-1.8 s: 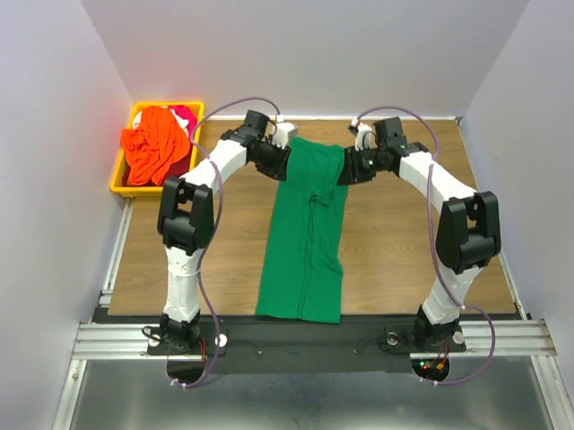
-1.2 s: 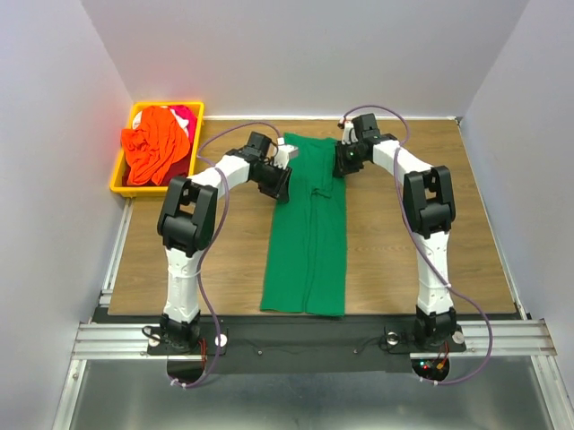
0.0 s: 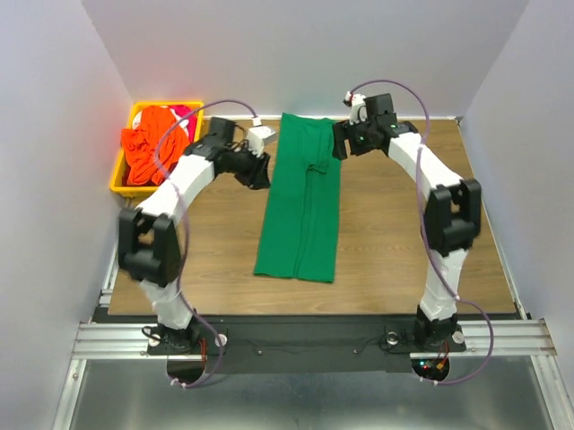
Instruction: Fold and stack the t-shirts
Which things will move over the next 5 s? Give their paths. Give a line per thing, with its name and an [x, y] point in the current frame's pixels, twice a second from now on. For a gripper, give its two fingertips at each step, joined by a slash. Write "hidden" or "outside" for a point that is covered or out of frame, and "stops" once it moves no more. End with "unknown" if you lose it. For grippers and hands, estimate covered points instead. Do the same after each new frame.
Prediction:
green t-shirt: [302, 199] [302, 199] [302, 199] [308, 200] [309, 201] [310, 202] [311, 202] [312, 202] [314, 197] [314, 187] [314, 182]
robot's left gripper: [263, 180]/[270, 186] [246, 226]/[249, 238] [249, 238]/[250, 250] [268, 266]/[265, 281] [276, 270]/[273, 285] [278, 273]/[275, 286] [279, 274]/[279, 274] [286, 276]/[286, 276] [286, 236]/[286, 236] [286, 190]/[286, 190] [277, 165]/[280, 176]
robot's right gripper: [332, 155]/[352, 148] [315, 247]/[322, 239] [328, 267]/[333, 260] [338, 268]/[344, 252] [345, 287]/[347, 268] [343, 286]/[343, 272] [344, 273]/[344, 273] [349, 276]/[349, 276] [353, 243]/[353, 243] [350, 196]/[350, 196] [348, 187]/[354, 171]

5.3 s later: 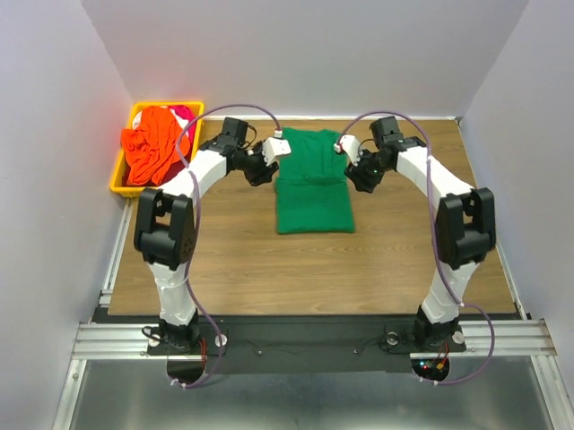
green t-shirt: [314, 182] [314, 182] [313, 181] [313, 186] [317, 206] [323, 233] [321, 230] [319, 227] stops
robot's left gripper: [269, 170]/[272, 181] [283, 217]/[285, 233] [287, 222]/[288, 233] [288, 219]/[288, 219] [287, 242]/[287, 242] [291, 259]/[291, 259] [292, 207]/[292, 207] [275, 174]/[280, 186] [272, 196]/[280, 204] [274, 199]/[284, 206] [278, 198]/[285, 202]
robot's right gripper: [356, 189]/[362, 178] [344, 227]/[349, 215] [344, 229]/[347, 220] [351, 218]/[351, 218] [364, 240]/[364, 240] [368, 249]/[368, 249] [365, 215]/[366, 214] [368, 193]/[377, 183] [353, 191]/[366, 187] [345, 193]/[355, 192] [343, 202]/[347, 201]

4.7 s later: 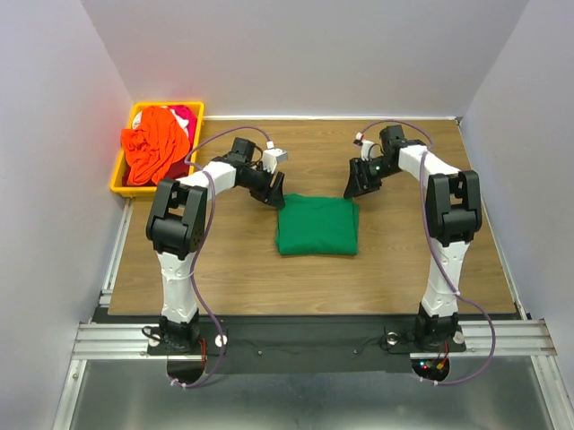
green t-shirt: [317, 225] [317, 225] [317, 224] [318, 221] [321, 223] [321, 216] [321, 213] [322, 205] stops
robot's left gripper: [275, 200]/[285, 205] [280, 200]/[284, 201] [284, 197]/[284, 197] [288, 187]/[288, 187] [290, 194]/[290, 194] [278, 182]/[285, 185] [305, 176]/[309, 178] [299, 187]/[303, 187] [311, 212]/[315, 215] [297, 226]/[301, 226] [297, 216]/[301, 218]
robot's right gripper: [344, 196]/[352, 195] [343, 201]/[346, 201] [347, 197]/[347, 197] [354, 200]/[354, 200] [359, 205]/[359, 205] [356, 190]/[367, 188] [337, 185]/[340, 186] [334, 186]/[337, 188] [326, 220]/[330, 222] [333, 229]/[336, 230] [341, 225]/[345, 226]

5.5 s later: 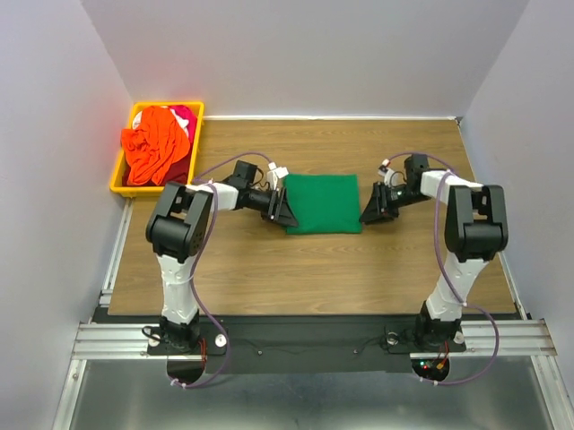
green t-shirt: [321, 204] [321, 204] [321, 203] [373, 206] [429, 209] [440, 210] [440, 210] [442, 205] [446, 187] [444, 166] [441, 149]
robot's left gripper: [292, 223]/[298, 224] [234, 156]/[256, 166] [218, 162]/[244, 170] [222, 165]/[246, 173] [224, 166]/[248, 175] [223, 164]/[247, 174] [222, 162]/[247, 172] [222, 161]/[247, 171] [224, 165]/[248, 174] [224, 166]/[248, 175] [226, 169]/[249, 178]
robot's right gripper: [359, 221]/[364, 223] [327, 192]/[348, 186] [319, 212]/[341, 204] [391, 220]/[413, 213] [438, 220]/[459, 211] [446, 224]/[475, 218] [432, 257]/[460, 256] [434, 243]/[462, 245] [437, 216]/[464, 220] [438, 194]/[464, 195] [437, 176]/[462, 176]

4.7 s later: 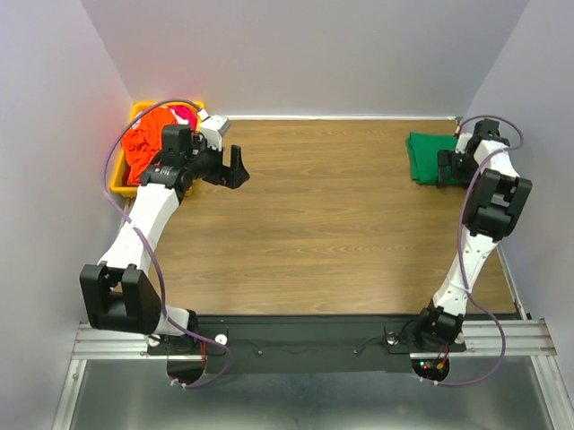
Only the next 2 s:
green t-shirt: [443, 159] [439, 144] [436, 133] stops
robot's left gripper: [225, 167]/[249, 176] [226, 170]/[249, 179] [225, 172]/[248, 179] [215, 163]/[241, 170] [201, 171]/[228, 182]
robot's right gripper: [438, 186]/[463, 187] [437, 171]/[462, 171] [431, 156]/[455, 155] [432, 169]/[458, 166] [434, 177]/[464, 173]

